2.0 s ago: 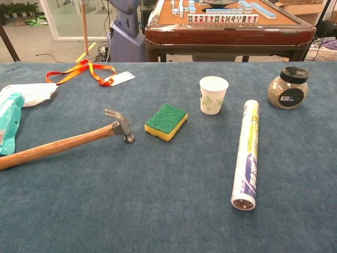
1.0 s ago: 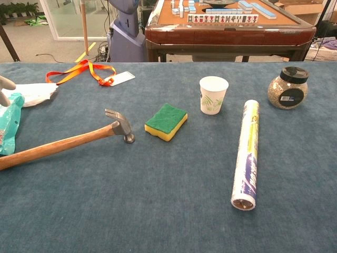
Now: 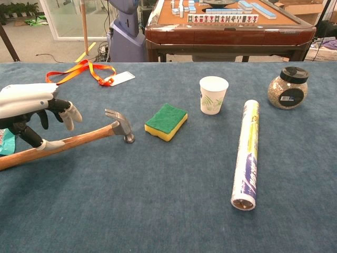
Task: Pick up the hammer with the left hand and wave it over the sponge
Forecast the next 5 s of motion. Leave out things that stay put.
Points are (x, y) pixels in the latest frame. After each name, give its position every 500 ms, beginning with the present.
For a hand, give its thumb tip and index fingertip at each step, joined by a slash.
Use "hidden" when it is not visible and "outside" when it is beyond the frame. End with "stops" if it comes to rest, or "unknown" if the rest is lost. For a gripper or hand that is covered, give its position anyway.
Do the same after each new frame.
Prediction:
wooden-handled claw hammer: (65, 143) (65, 143) (65, 143) (65, 143) (65, 143) (65, 143) (65, 143) (65, 143) (66, 137) (86, 124) (104, 94)
left robot hand: (65, 143)/(81, 121) (76, 149)/(89, 130) (84, 152)/(93, 134) (85, 150)/(92, 134) (88, 149)/(93, 133) (90, 145)/(94, 131) (90, 142)/(94, 130) (87, 141)/(91, 129) (91, 135)/(94, 124) (102, 128)/(105, 118) (115, 98)/(122, 99)

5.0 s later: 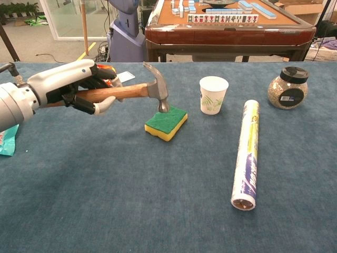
wooden-handled claw hammer: (104, 94) (112, 90) (113, 94) (107, 102) (109, 91) (105, 101) (90, 93) (72, 97) (70, 110) (80, 121) (80, 121)
left robot hand: (115, 98)/(122, 99) (122, 94)/(129, 95) (127, 98)/(133, 98) (126, 107)/(130, 106) (126, 96)/(132, 97) (126, 107)/(130, 106) (112, 98)/(117, 97) (95, 102)/(100, 101) (87, 110)/(93, 97) (58, 111)/(68, 84) (17, 109)/(27, 85)

